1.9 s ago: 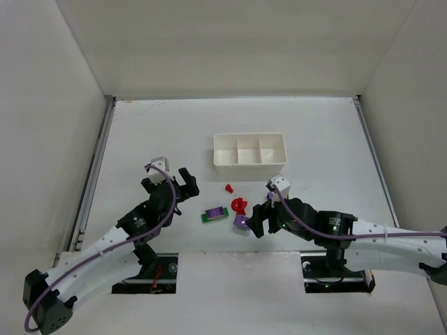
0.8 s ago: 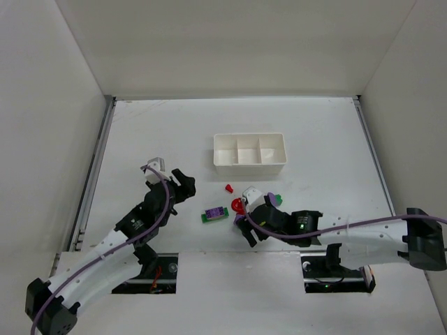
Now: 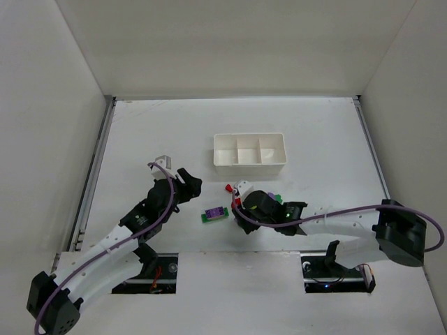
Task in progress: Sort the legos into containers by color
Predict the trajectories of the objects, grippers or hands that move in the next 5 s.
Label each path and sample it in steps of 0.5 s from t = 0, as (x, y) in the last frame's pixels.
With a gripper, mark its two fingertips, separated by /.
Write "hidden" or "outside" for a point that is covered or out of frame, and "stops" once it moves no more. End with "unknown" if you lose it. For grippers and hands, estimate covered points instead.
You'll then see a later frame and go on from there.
purple oval lego: hidden (247, 189) (244, 175) (241, 167) (239, 162) (237, 161) (236, 161) (235, 161) (241, 158) (231, 145) (230, 150)
small green lego: hidden (242, 194) (237, 179) (233, 169) (230, 163) (228, 162) (227, 161) (226, 161) (211, 156) (205, 162) (203, 165)
robot's left gripper: (186, 184)/(200, 180) (192, 181)/(206, 179) (219, 169)/(231, 170) (224, 165)/(232, 161) (224, 163)/(229, 159) (223, 165)/(229, 160) (223, 165)/(229, 161) (223, 163)/(226, 160) (208, 160)/(211, 158) (200, 166)/(205, 163) (197, 168)/(204, 166)
robot's right gripper: (239, 222)/(247, 214) (244, 189)/(251, 187) (243, 170)/(246, 172) (241, 161)/(242, 164) (240, 158)/(239, 161) (238, 158)/(238, 161) (236, 158)/(235, 162) (235, 157)/(234, 162) (242, 155)/(240, 159) (230, 142)/(233, 145) (228, 148)/(234, 150)

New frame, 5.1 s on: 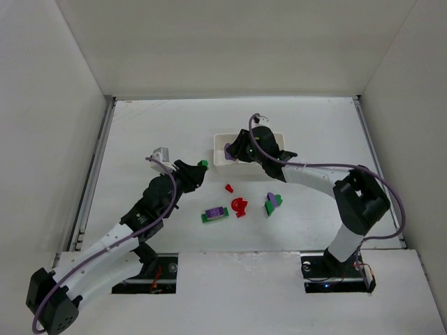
purple oval lego: (230, 151) (226, 161) hidden hidden hidden hidden (226, 161) stops
small green lego: (203, 165) (209, 163) (243, 147) hidden hidden (245, 158) stops
green rectangular lego: (269, 208) (269, 208) (269, 208) (269, 208) (269, 208) (269, 208) (269, 208) (268, 207) (265, 202) (260, 197) hidden
robot's left gripper: (198, 168)/(204, 166) (204, 166)/(211, 164) (237, 150)/(246, 150) (248, 146)/(256, 147) (243, 145)/(255, 146) (238, 162)/(251, 164) (229, 189)/(242, 190) (237, 198)/(251, 200) (243, 203)/(259, 205) (243, 199)/(260, 201) (243, 198)/(261, 200)
robot's right gripper: (228, 149)/(235, 151) (226, 143)/(237, 145) (277, 161)/(280, 162) (282, 171)/(291, 175) (279, 175)/(293, 180) (268, 192)/(287, 197) (270, 191)/(285, 195) (269, 195)/(282, 197) (267, 190)/(277, 193) (260, 185)/(270, 187) (255, 187)/(265, 188)

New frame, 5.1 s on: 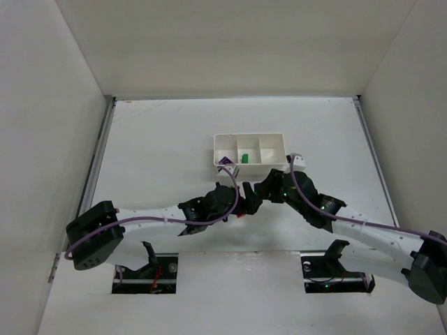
purple curved lego: hidden (256, 186) (254, 184) (251, 184) (247, 183) (243, 182) (241, 177) (241, 175) (241, 177) (240, 179) (232, 172)
small green lego: hidden hidden hidden hidden hidden (249, 182) (248, 177) (249, 175) (249, 177) (250, 179) (256, 174)
green rectangular lego: hidden hidden hidden hidden hidden hidden (237, 186) (238, 186) (237, 189) (236, 189) (229, 183)
robot's left gripper: (243, 198)/(261, 200) (246, 194)/(263, 196) (244, 192)/(262, 194) (243, 191)/(258, 193) (247, 190)/(256, 190) (243, 187)/(250, 187) (237, 181)/(241, 179) (240, 179)/(243, 177) (239, 181)/(242, 179) (238, 184)/(241, 182) (229, 177)/(232, 176)
robot's right gripper: (255, 187)/(265, 188) (254, 185)/(263, 186) (253, 184)/(262, 185) (250, 183)/(258, 184) (249, 181)/(257, 183) (255, 171)/(268, 175) (249, 173)/(254, 177) (247, 172)/(247, 174) (248, 174)/(248, 175) (249, 176)/(249, 178) (258, 169)/(258, 171)

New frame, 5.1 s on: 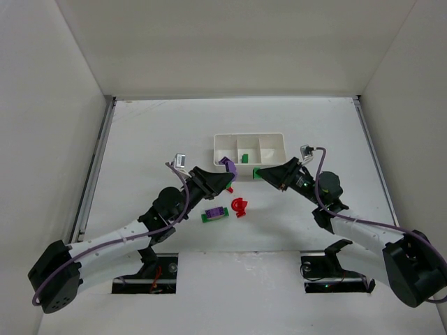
purple curved lego: (231, 170) (227, 164) (217, 158) (208, 157) (201, 158) (201, 158) (206, 160) (216, 158) (224, 158) (228, 160) (229, 160)
small green lego: (257, 173) (257, 166) (252, 155) (245, 150) (240, 147) (242, 147) (247, 151) (253, 163) hidden hidden hidden
green rectangular lego: (228, 181) hidden hidden hidden hidden hidden hidden hidden (220, 169) (223, 170) (224, 170)
robot's left gripper: (229, 175)/(232, 173) (223, 169)/(229, 168) (215, 162)/(222, 161) (201, 163)/(207, 162) (198, 163)/(205, 161) (198, 162)/(204, 160) (204, 165)/(210, 163) (214, 162)/(219, 160) (222, 162)/(225, 160) (227, 165)/(229, 163) (227, 164)/(230, 162)
robot's right gripper: (257, 170)/(258, 172) (256, 163)/(259, 164) (253, 152)/(257, 154) (240, 144)/(246, 145) (239, 144)/(245, 145) (242, 143)/(248, 144) (244, 146)/(254, 148) (240, 141)/(253, 143) (229, 151)/(231, 152) (227, 153)/(228, 155) (227, 153)/(228, 154)

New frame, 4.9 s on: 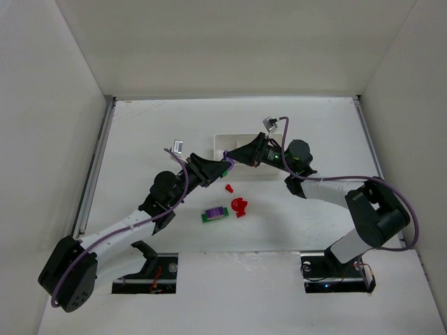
purple curved lego: (228, 160) (230, 159) (233, 157) (241, 155) (229, 150) (225, 151) (226, 151) hidden hidden (226, 151) (226, 151)
green rectangular lego: (223, 170) (225, 169) (227, 165) (218, 161) (212, 163) (212, 166) (223, 163) hidden hidden (254, 156) (254, 156)
robot's left gripper: (227, 164)/(230, 162) (226, 165)/(230, 162) (226, 165)/(229, 163) (216, 159)/(219, 158) (210, 162)/(214, 160) (207, 165)/(212, 164) (228, 158)/(235, 157) (249, 146)/(257, 146) (249, 150)/(258, 150) (236, 145)/(252, 146) (174, 167)/(187, 160)
robot's right gripper: (227, 153)/(228, 154) (229, 152)/(229, 153) (232, 150)/(233, 151) (243, 148)/(244, 150) (227, 141)/(231, 143) (225, 142)/(234, 144) (252, 137)/(258, 139) (277, 153)/(284, 156) (278, 150)/(288, 155) (275, 154)/(280, 155) (211, 211)/(223, 196)

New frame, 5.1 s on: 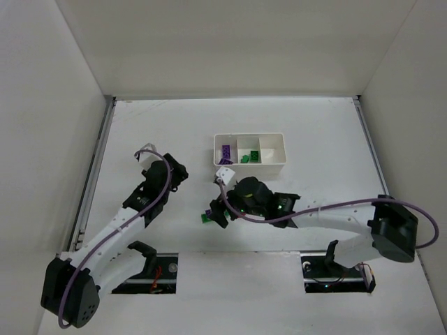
long green plate with purple brick: (215, 214) (215, 214) (215, 214) (214, 216) (213, 215) (212, 215) (212, 205) (213, 192) (218, 168) (214, 163) (213, 162)
robot's left gripper: (171, 174)/(183, 166) (168, 185)/(178, 176) (169, 183)/(179, 174) (170, 182)/(180, 173) (170, 182)/(180, 173) (170, 183)/(180, 174) (170, 183)/(180, 174) (173, 178)/(183, 169) (196, 168)/(205, 163) (204, 164)/(211, 161) (206, 162)/(210, 160)
robot's right gripper: (209, 214)/(221, 198) (213, 217)/(224, 197) (211, 222)/(218, 205) (214, 219)/(216, 211) (211, 218)/(215, 210) (210, 219)/(216, 207) (212, 217)/(215, 210) (215, 191)/(220, 186) (219, 167)/(223, 167) (215, 162)/(215, 165) (215, 161)/(214, 165)

